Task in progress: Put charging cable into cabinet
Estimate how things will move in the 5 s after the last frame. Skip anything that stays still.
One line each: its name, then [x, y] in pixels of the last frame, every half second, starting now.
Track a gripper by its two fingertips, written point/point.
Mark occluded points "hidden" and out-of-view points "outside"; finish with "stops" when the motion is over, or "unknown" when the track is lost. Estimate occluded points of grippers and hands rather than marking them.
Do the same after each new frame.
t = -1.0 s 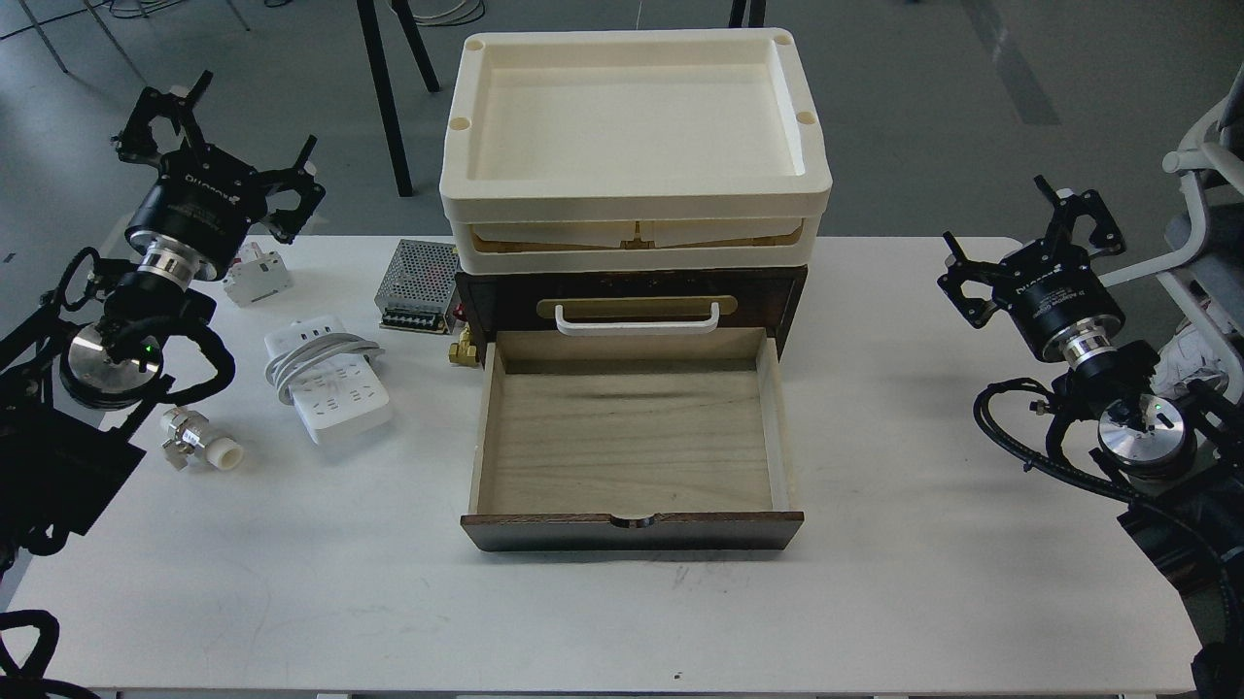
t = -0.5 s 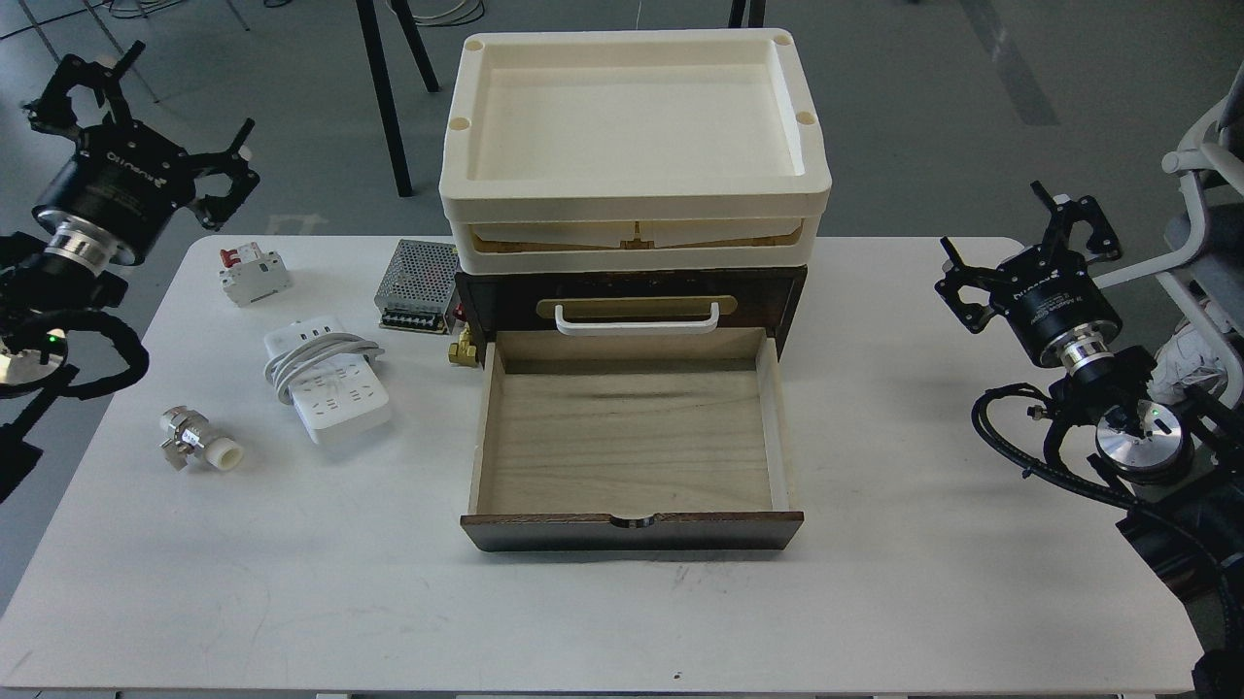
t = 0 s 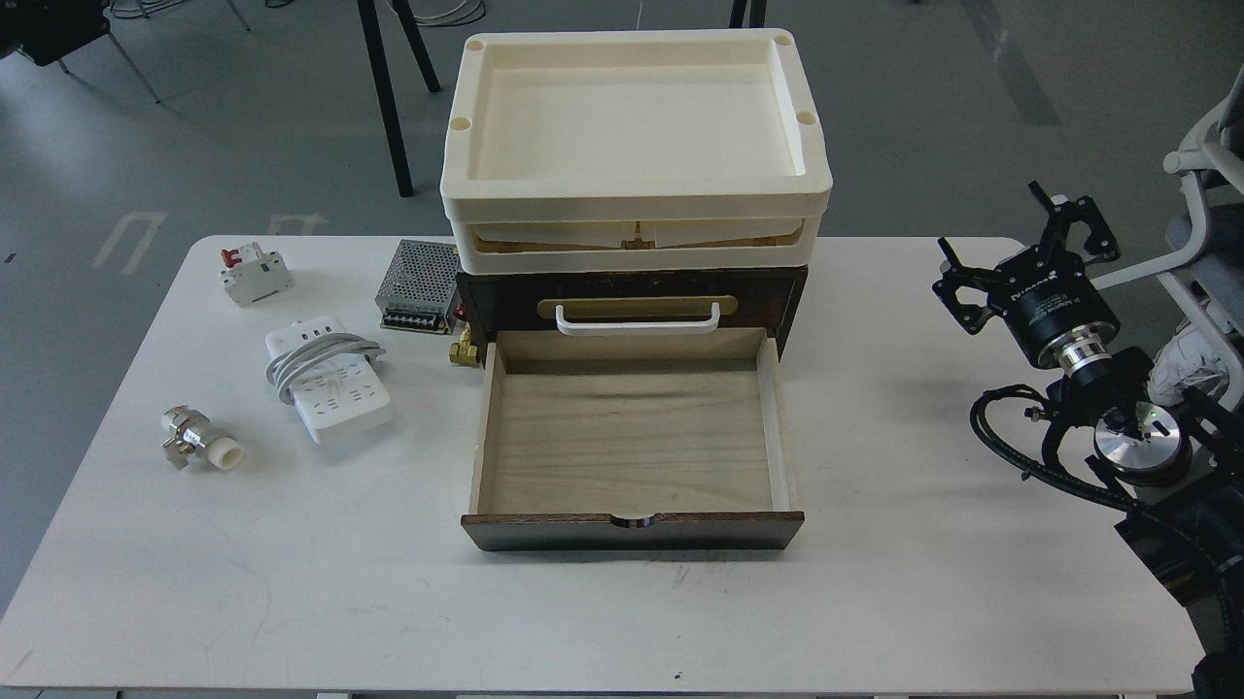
white power strip with cable: [327, 379] [327, 379] [327, 379] [327, 377] [338, 367] [240, 268] [262, 55] [541, 198] [621, 393] [612, 410] [598, 406]
robot's left gripper: outside [383, 230]/[315, 216] [355, 364]/[305, 329] [315, 362]/[291, 346] [316, 355]/[311, 351] [197, 251]/[192, 248] [206, 13]/[201, 9] [549, 194]/[546, 187] [600, 383]/[598, 378] [585, 384]/[582, 379] [576, 386]/[571, 381]
robot's right gripper: [1033, 184]/[945, 236] [1021, 187]/[935, 240] [1020, 186]/[934, 240] [1019, 187]/[934, 240] [1017, 187]/[931, 241] [1014, 188]/[929, 242] [1005, 190]/[921, 244] [1007, 188]/[922, 242] [1088, 153]/[985, 197] [1140, 153]/[1028, 187] [1132, 156]/[1021, 191]

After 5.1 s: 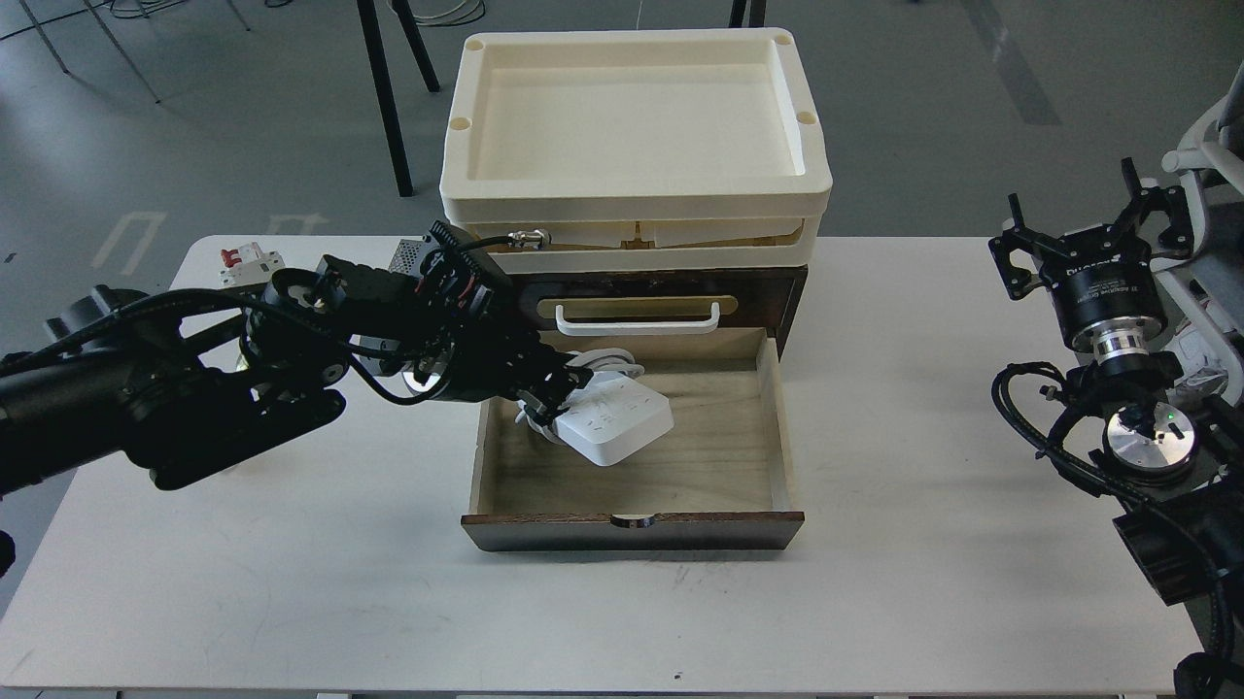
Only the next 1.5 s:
white power strip with cable: [597, 406] [606, 439] stops
robot's left gripper: [575, 387]/[568, 379] [573, 394]/[544, 364] [607, 83]/[591, 118] outside
robot's right gripper: [1131, 156]/[1020, 191] [1127, 157]/[1016, 193] [1109, 164]/[1002, 202] [1101, 169]/[998, 208]

